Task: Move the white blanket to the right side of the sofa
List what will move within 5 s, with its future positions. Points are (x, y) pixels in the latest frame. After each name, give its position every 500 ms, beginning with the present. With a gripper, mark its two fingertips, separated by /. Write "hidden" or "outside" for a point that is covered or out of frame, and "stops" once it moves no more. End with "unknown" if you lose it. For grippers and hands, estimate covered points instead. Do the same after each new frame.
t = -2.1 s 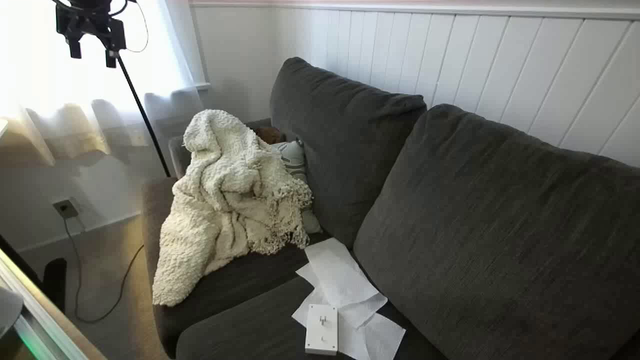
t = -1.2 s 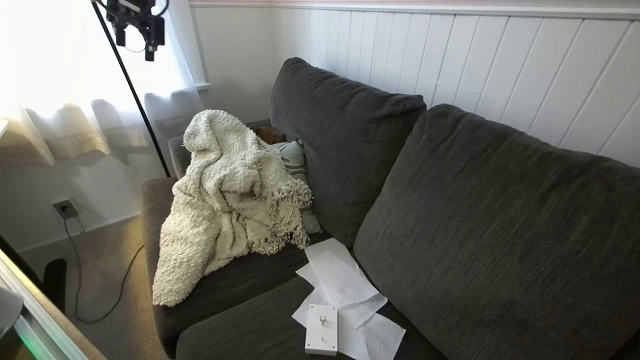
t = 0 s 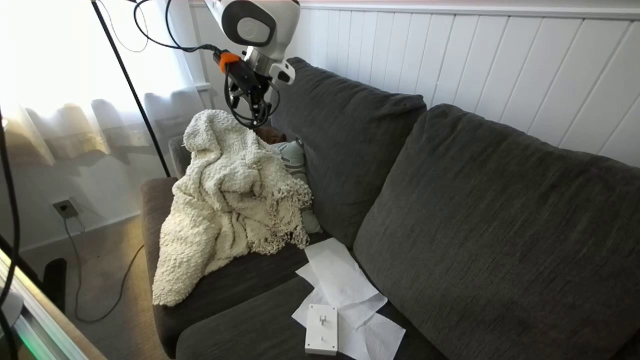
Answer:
gripper: (252, 129)/(235, 110) (252, 129)/(235, 111) (266, 163)/(251, 144) (280, 179)/(267, 160) (289, 183)/(276, 165) (295, 191)/(281, 174) (295, 192)/(281, 175) (283, 199)/(270, 181) (277, 189)/(265, 170) (272, 182)/(265, 170) (277, 187)/(275, 184)

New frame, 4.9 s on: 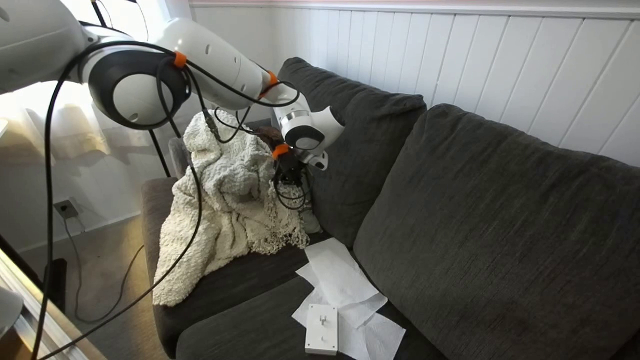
white knitted blanket: (229, 204) (229, 204) (229, 204) (229, 203) (231, 201) (235, 198) (248, 194) (266, 197) (278, 202) (285, 204) (308, 211)
gripper: (276, 185)/(274, 182) (278, 196)/(271, 185) (277, 197)/(269, 183) (282, 185)/(279, 181) (289, 174)/(288, 174) (306, 147)/(306, 146) (332, 114)/(332, 114) (390, 88)/(390, 86) (384, 92)/(384, 90) (397, 99)/(397, 98) (489, 123)/(489, 121)

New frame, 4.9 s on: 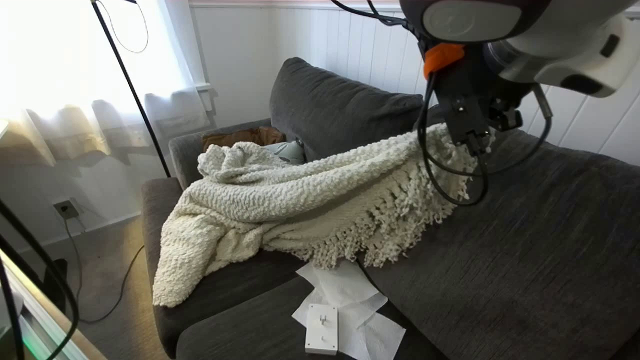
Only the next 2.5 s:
white knitted blanket: (303, 208) (338, 230) (343, 252) (282, 268) stops
gripper: (475, 118)/(475, 117) (565, 176)/(565, 174) (624, 242)/(623, 240) (632, 266)/(625, 246) (492, 224)/(484, 192) (479, 186)/(459, 160)

